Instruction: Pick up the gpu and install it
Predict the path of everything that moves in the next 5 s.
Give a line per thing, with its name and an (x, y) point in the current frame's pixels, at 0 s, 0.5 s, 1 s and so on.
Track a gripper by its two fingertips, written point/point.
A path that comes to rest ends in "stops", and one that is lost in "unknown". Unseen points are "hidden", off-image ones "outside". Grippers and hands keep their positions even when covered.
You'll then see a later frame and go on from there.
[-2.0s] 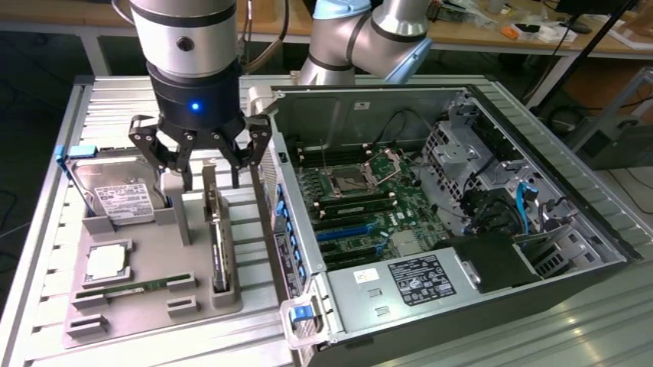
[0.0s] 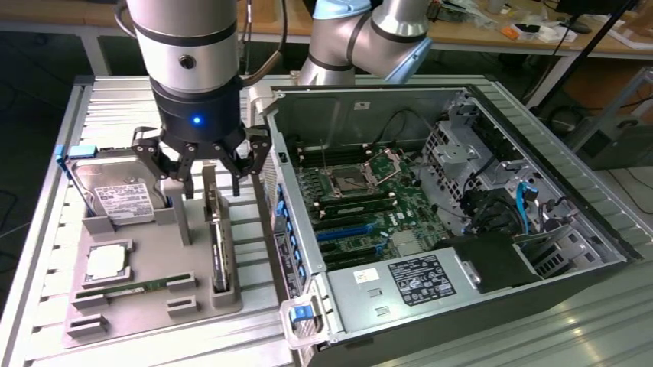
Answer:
gripper: (233, 189)/(191, 191) (233, 192)/(192, 195) (233, 197)/(192, 199) (233, 201)/(193, 204) (233, 206)/(194, 209) (234, 210)/(195, 213) (234, 213)/(195, 216) (234, 217)/(196, 220) (235, 222)/(196, 225) (235, 228)/(197, 231) (235, 231)/(197, 234)

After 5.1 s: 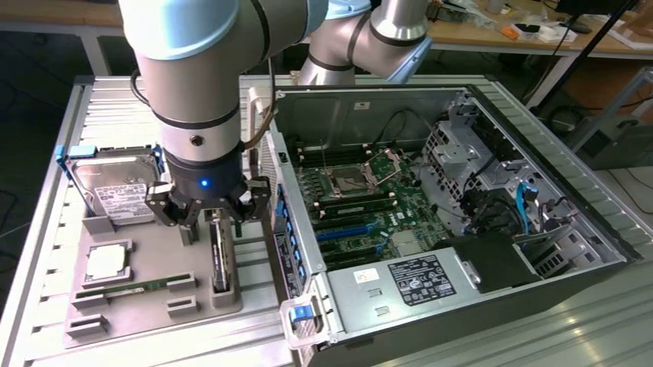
gripper: (235, 232)/(197, 235) (235, 234)/(196, 238) (234, 237)/(196, 241) (235, 239)/(197, 242) (229, 240)/(203, 243) (223, 241)/(209, 243) (223, 242)/(209, 243) (223, 242)/(209, 243) (223, 242)/(209, 243) (223, 242)/(209, 243) (222, 234)/(208, 235)

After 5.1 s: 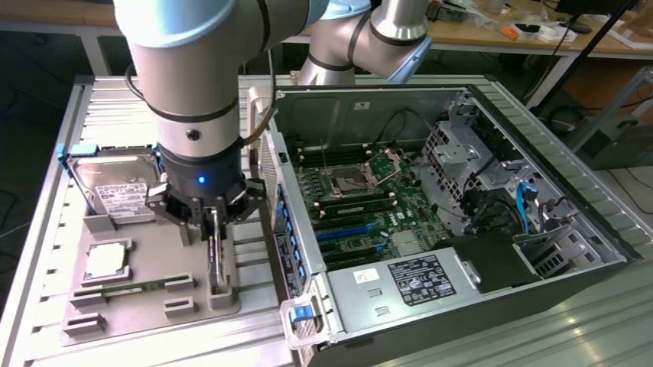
graphics card: (214, 234) (213, 222) (212, 209) (210, 194) (208, 179) (206, 164) (210, 157) (214, 153) (219, 148) (223, 144) (252, 143)
gripper: (222, 232)/(208, 233) (221, 223)/(207, 224) (220, 211)/(205, 212) (219, 199)/(203, 200) (218, 184)/(201, 185) (215, 156)/(197, 157) (214, 138)/(194, 138) (213, 133)/(194, 133) (213, 133)/(194, 133) (234, 132)/(215, 133) (258, 133)/(240, 133)

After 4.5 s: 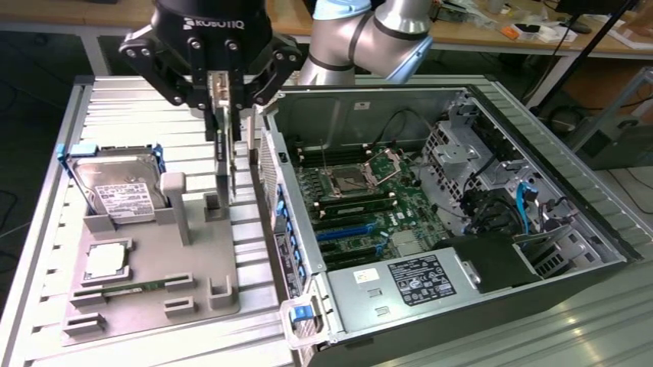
graphics card: (223, 144) (252, 143) (280, 143) (304, 143) (327, 142) (350, 142) (367, 141) (384, 140) (400, 139) (410, 139) (410, 139)
gripper: (234, 132)/(215, 133) (258, 133)/(240, 133) (281, 134)/(264, 134) (308, 135)/(291, 135) (328, 134)/(312, 134) (348, 133)/(333, 133) (371, 131)/(357, 132) (389, 131)/(375, 131) (411, 130)/(398, 130) (420, 129)/(407, 129) (421, 129)/(408, 129)

